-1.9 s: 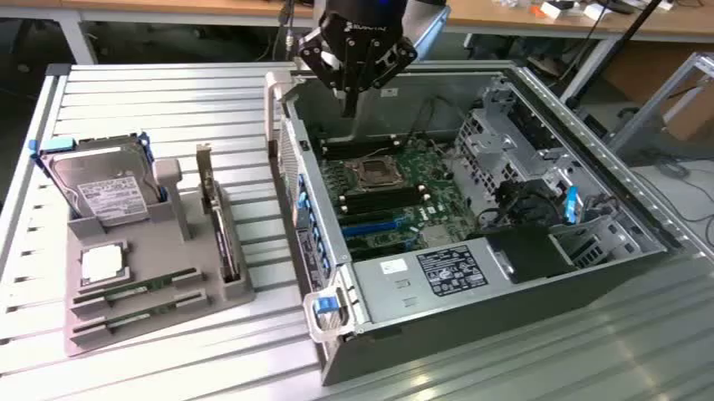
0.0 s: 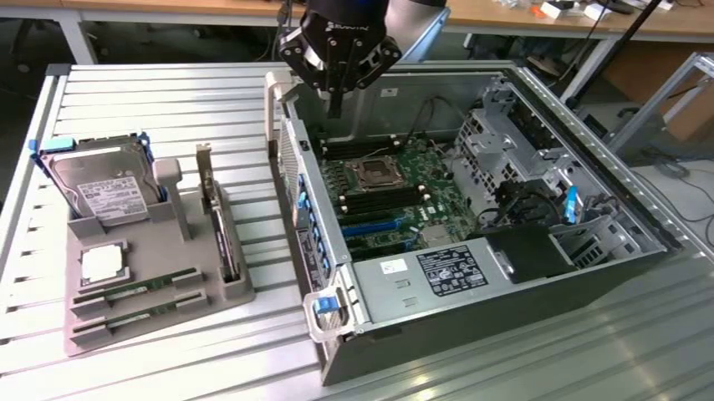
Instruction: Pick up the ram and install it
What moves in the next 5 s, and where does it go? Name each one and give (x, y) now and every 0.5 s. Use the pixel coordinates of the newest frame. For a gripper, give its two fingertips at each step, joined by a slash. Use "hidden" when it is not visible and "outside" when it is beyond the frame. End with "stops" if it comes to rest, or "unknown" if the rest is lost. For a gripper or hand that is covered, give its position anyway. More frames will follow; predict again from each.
gripper: (332, 111)/(331, 111) (331, 111)/(331, 111) (330, 111)/(330, 111) (326, 111)/(326, 111) (324, 111)/(323, 111) (321, 111)/(321, 111) (319, 111)/(318, 111) (317, 111)/(317, 111) (313, 112)/(313, 112) (304, 112)/(304, 112) (300, 112)/(300, 113)

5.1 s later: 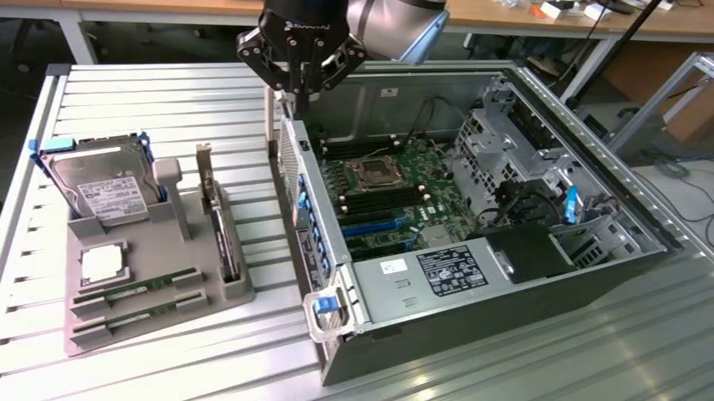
gripper: (300, 113)/(299, 113) (295, 113)/(295, 113) (292, 113)/(292, 113) (290, 113)/(290, 113) (286, 113)/(286, 113) (281, 114)/(281, 114) (276, 114)/(276, 114) (272, 114)/(272, 114) (269, 114)/(269, 114) (265, 115)/(265, 115) (263, 115)/(263, 115)

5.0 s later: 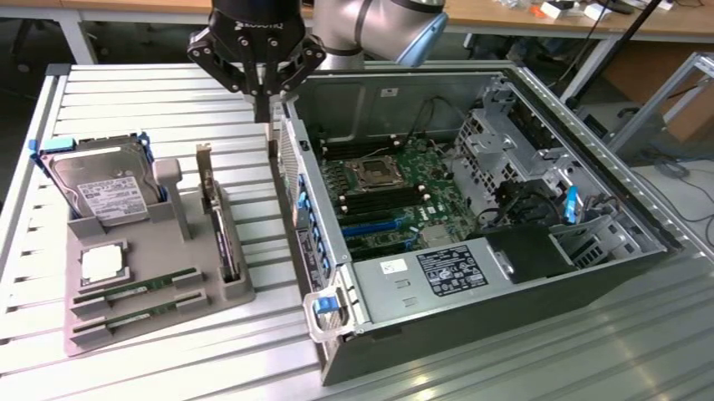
gripper: (263, 115)/(263, 115) (259, 115)/(259, 115) (256, 115)/(256, 115) (252, 116)/(252, 116) (245, 116)/(245, 116) (241, 116)/(241, 116) (236, 117)/(236, 117) (231, 117)/(231, 117) (226, 117)/(225, 117) (218, 118)/(217, 118) (213, 118)/(213, 118)

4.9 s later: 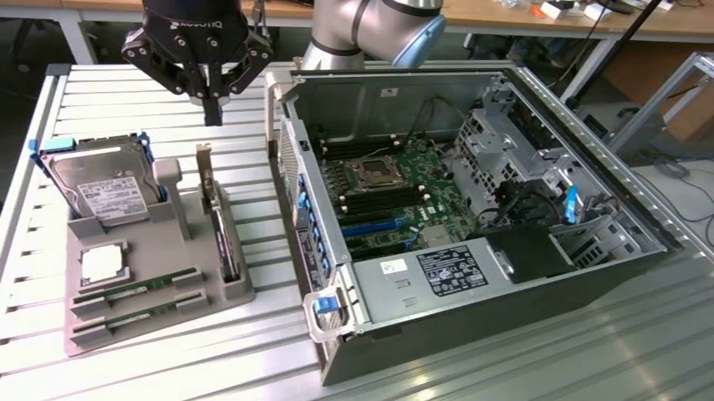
gripper: (214, 118)/(214, 118) (209, 118)/(209, 118) (202, 119)/(202, 119) (193, 119)/(193, 119) (189, 119)/(189, 119) (184, 120)/(184, 120) (180, 120)/(180, 120) (175, 120)/(175, 120) stops

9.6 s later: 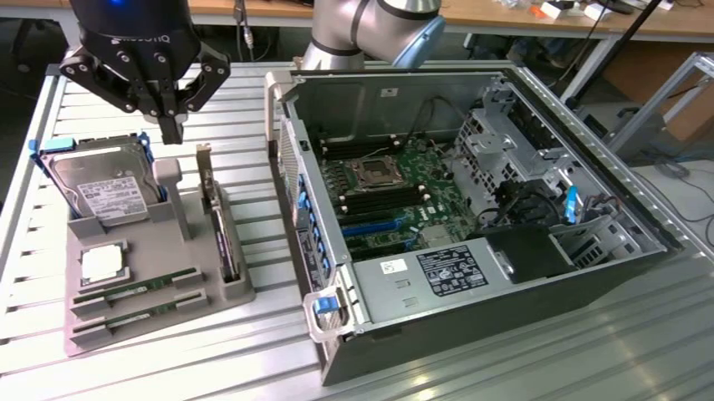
gripper: (175, 135)/(175, 135) (175, 137)/(175, 137) (175, 139)/(175, 139) (175, 143)/(175, 143) (175, 146)/(175, 146) (176, 150)/(175, 150) (176, 153)/(175, 153) (176, 156)/(176, 156) (176, 160)/(176, 160) (176, 162)/(176, 162) (176, 165)/(176, 165)

